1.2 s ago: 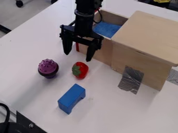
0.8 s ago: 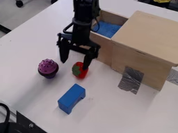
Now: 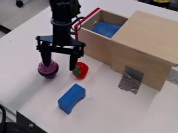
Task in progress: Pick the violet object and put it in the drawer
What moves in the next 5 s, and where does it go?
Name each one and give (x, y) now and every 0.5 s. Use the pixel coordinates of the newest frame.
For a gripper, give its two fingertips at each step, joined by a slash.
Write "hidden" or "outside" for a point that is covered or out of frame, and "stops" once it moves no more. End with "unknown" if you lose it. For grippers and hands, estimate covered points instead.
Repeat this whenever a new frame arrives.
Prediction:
violet toy cupcake: (48, 69) (48, 69) (48, 69) (50, 68) (50, 67) (48, 67) (46, 66) (55, 56) (68, 40) (95, 31) (109, 28)
black robot gripper: (47, 66)/(71, 71) (41, 69)/(66, 71) (38, 70)/(62, 71) (39, 71)/(63, 72) (39, 71)/(62, 73) (37, 72)/(60, 73) (35, 73)/(58, 74) (43, 64)/(66, 65) (56, 48)/(80, 49) (86, 30)/(101, 31) (104, 22)/(117, 24)

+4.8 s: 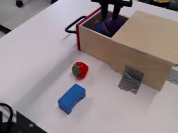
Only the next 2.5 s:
violet toy cupcake: (112, 26) (106, 30) stops
black robot gripper: (104, 19)/(114, 20) (100, 25)/(119, 29) (84, 28)/(108, 34) (70, 36)/(93, 42) (61, 38)/(85, 43) (59, 39)/(82, 42)

